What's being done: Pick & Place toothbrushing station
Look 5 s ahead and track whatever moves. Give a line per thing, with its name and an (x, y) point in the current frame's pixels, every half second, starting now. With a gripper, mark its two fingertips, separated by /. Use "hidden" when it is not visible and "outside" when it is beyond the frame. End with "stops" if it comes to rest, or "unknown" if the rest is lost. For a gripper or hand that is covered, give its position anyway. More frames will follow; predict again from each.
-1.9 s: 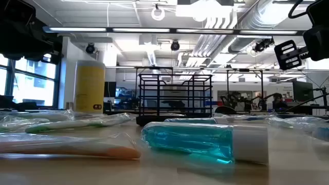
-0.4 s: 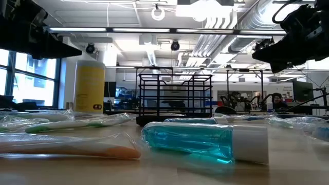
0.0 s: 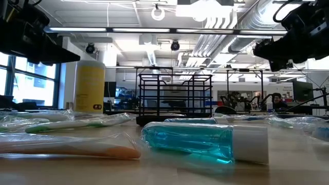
blue wrapped toothbrush: (251, 118) (251, 118) (251, 118) (251, 118) (251, 118) (251, 118) (251, 118) (251, 118) (251, 118) (250, 109) (239, 60)
robot's right gripper: (254, 53)/(254, 53) (249, 27)/(249, 27) (242, 29)/(242, 29) (240, 35)/(233, 41) (221, 41)/(221, 46) (216, 40)/(216, 46) (240, 94)/(240, 91) (238, 123)/(235, 117) (241, 128)/(239, 126) (240, 116)/(240, 116) (223, 36)/(223, 36)

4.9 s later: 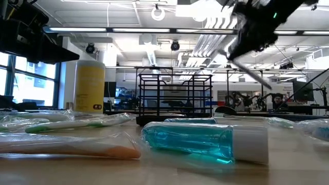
blue wrapped toothbrush: (245, 69) (216, 22) (203, 33) (198, 51) (196, 67) (195, 69) (196, 71) (197, 77) (197, 82) stops
robot's right gripper: (226, 58)/(226, 58) outside (202, 12)/(202, 12) (195, 30)/(195, 30) (191, 48)/(191, 48) (191, 47)/(191, 48) (191, 48)/(191, 49) (191, 54)/(191, 55) (191, 63)/(191, 63) (191, 65)/(191, 67) (192, 53)/(191, 60)

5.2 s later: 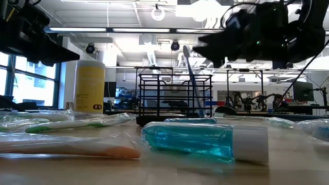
small teal mouthwash bottle: (196, 124) (196, 124) (196, 124) (196, 124) (196, 124) (196, 124) (196, 118) (196, 88) (195, 57) (180, 21) (182, 9)
robot's left gripper: (77, 60)/(77, 60) (77, 35)/(77, 35) (82, 42)/(82, 42) (87, 54)/(80, 49) (87, 57)/(80, 50) (86, 60)/(78, 53) (86, 60)/(78, 53) (84, 68)/(76, 62) (85, 67)/(78, 57) (115, 31)/(104, 13) (158, 11)/outside
robot's right gripper: (199, 37)/(193, 47) outside (252, 30)/(227, 44) (257, 72)/(231, 78) (236, 91)/(214, 92) (226, 130)/(209, 124) (222, 137)/(208, 132) (223, 134)/(217, 132) (226, 72)/(219, 72) (202, 27)/(195, 29) (207, 19)/(200, 21)

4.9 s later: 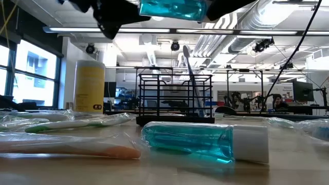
small teal mouthwash bottle: (181, 9) (183, 8) (181, 11) (180, 14) (178, 15) (176, 16) (176, 15) (178, 11) (177, 12) (174, 15) (175, 14)
robot's left gripper: (152, 15)/outside (163, 7)/outside (166, 24)/(161, 4) (171, 30)/(164, 5) (173, 25)/outside (169, 20)/(166, 8) (168, 17)/(167, 12) (170, 9)/(169, 6) (173, 23)/(172, 23) (169, 15)/(169, 14) (170, 13)/(170, 13)
robot's right gripper: (207, 19)/(199, 21) (207, 20)/(200, 21) (207, 21)/(199, 22) (205, 20)/(197, 21) (203, 20)/(196, 20) (202, 19)/(194, 19) (202, 18)/(194, 18) (208, 22)/(194, 24) (228, 3)/(222, 16) outside/(193, 5) outside/(187, 9)

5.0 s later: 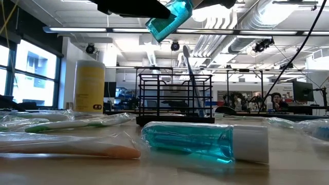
blue wrapped toothbrush: (194, 82) (194, 82) (194, 82) (194, 82) (194, 82) (194, 82) (195, 84) (199, 88) stops
small teal mouthwash bottle: (175, 14) (175, 14) (186, 13) (190, 21) (181, 45) (177, 67) (176, 73) (177, 89) (177, 95) (175, 98) (174, 98)
robot's left gripper: (170, 13)/(170, 13) (170, 12)/(170, 12) (170, 13)/(170, 11) (124, 52)/(117, 52) (93, 83)/(84, 87) (96, 86)/(88, 89) (92, 89)/(81, 94) (87, 92)/(75, 97) (82, 95)/(67, 100) (69, 97)/(48, 99) (69, 96)/(47, 99)
robot's right gripper: outside/(187, 9) outside/(188, 6) (193, 4)/(193, 11) outside/(201, 5) (180, 34)/(181, 38) (181, 60)/(182, 62) (177, 61)/(178, 64) (178, 80)/(179, 82) (180, 83)/(180, 84) (177, 90)/(178, 91) (177, 90)/(177, 91)

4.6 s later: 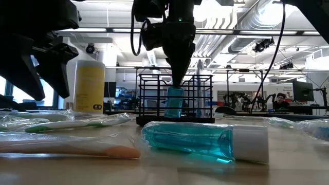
robot's left gripper: (68, 97)/(46, 99) (69, 96)/(47, 99) (69, 96)/(47, 99) (69, 96)/(47, 99) (69, 96)/(46, 99) (68, 97)/(45, 99) (63, 100)/(37, 101) (66, 96)/(36, 95) (71, 91)/(41, 87) (58, 79)/(13, 69) (62, 85)/(18, 80)
robot's right gripper: (177, 90)/(178, 91) (177, 91)/(177, 92) (175, 92)/(175, 93) (174, 89)/(175, 91) (169, 67)/(171, 71) (197, 16)/(198, 30) outside outside (261, 44)/(249, 75) (211, 39)/(212, 72) (195, 75)/(201, 95)

